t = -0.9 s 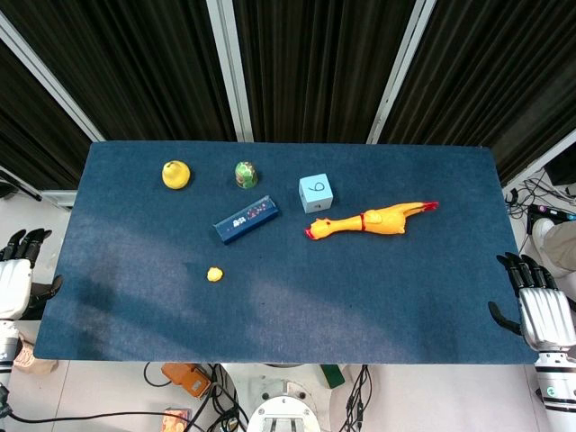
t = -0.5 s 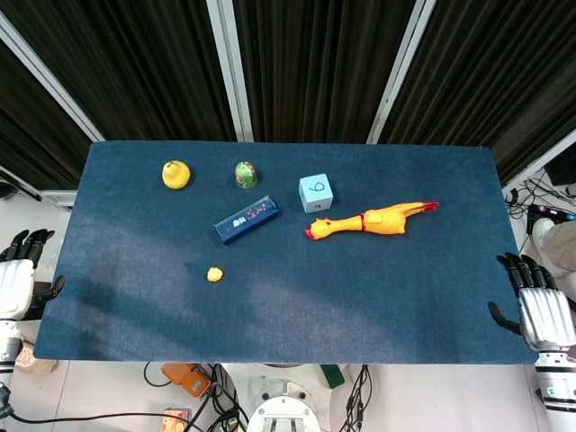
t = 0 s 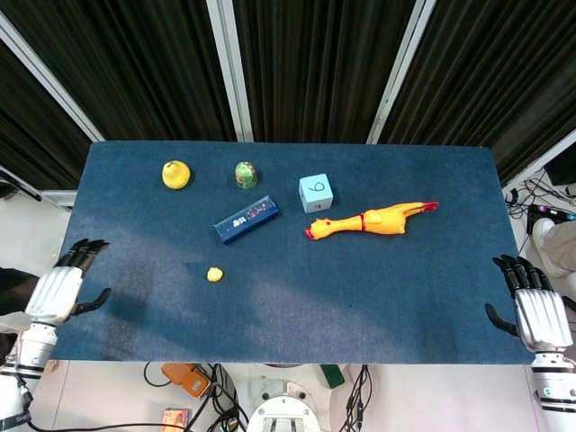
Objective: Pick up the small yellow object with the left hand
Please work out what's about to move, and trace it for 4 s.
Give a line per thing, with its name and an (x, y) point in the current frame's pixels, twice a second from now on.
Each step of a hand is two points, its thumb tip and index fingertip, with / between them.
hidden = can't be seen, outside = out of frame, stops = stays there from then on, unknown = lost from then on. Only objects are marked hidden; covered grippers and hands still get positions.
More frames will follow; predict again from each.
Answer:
small yellow object: (214, 274) (214, 274) (214, 274) (214, 274) (214, 274) (214, 274) (214, 275) (212, 271) (206, 264)
left robot hand: (109, 290)/(108, 244) (175, 293)/(185, 251) (196, 290)/(207, 255) (209, 288)/(220, 259) (213, 287)/(221, 264) (213, 284)/(221, 266) (211, 282)/(219, 267) (208, 278)/(214, 264) (202, 271)/(209, 256)

